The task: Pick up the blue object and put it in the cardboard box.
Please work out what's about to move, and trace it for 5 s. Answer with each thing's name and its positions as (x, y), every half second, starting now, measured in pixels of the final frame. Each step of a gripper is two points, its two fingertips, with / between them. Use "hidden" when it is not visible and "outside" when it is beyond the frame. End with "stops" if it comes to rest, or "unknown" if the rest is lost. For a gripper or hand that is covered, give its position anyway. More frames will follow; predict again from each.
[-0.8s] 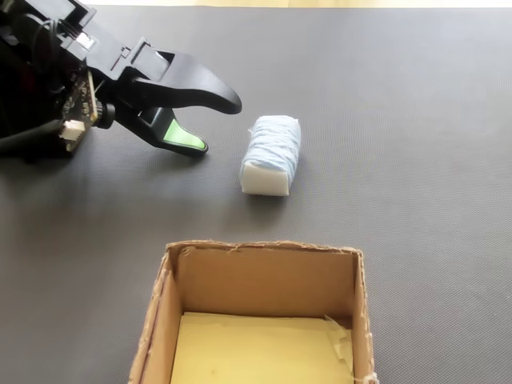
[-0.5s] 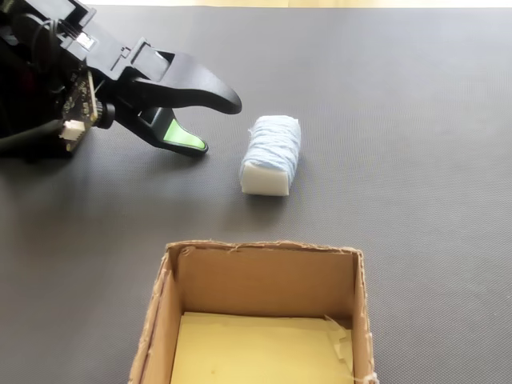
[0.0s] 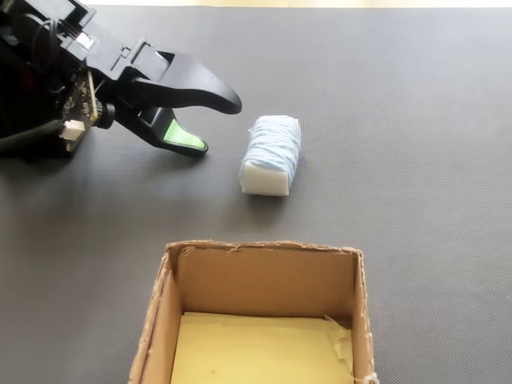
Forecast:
blue yarn-wrapped foam block: (271, 155) (271, 155) (271, 155) (271, 155) (271, 155) (271, 155) (271, 155) (275, 158) (289, 157) (294, 145) (276, 97)
black gripper with green pad: (238, 107)/(206, 149) (238, 107)/(206, 149) (238, 107)/(206, 149) (238, 107)/(206, 149) (246, 97)/(217, 139) (264, 81)/(232, 125) (278, 117)/(225, 141) (298, 145)/(239, 162) (313, 150)/(259, 166) (318, 140)/(271, 159) (297, 86)/(255, 122)

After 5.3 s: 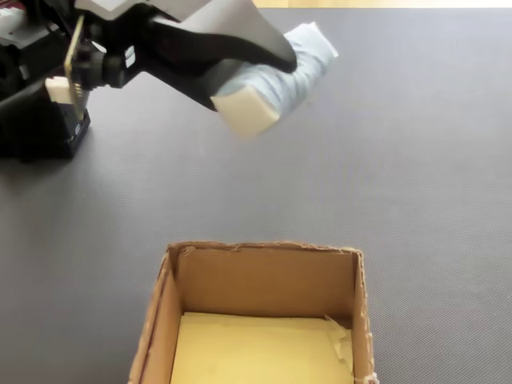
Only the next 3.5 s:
blue yarn-wrapped foam block: (274, 79) (269, 215) (267, 291) (267, 358) (266, 381) stops
black gripper with green pad: (293, 65)/(250, 113) (282, 214)/(245, 235) (293, 172)/(264, 204) (307, 100)/(286, 149) (296, 57)/(274, 111) (262, 71)/(237, 117) (245, 95)/(216, 134) (241, 103)/(209, 140)

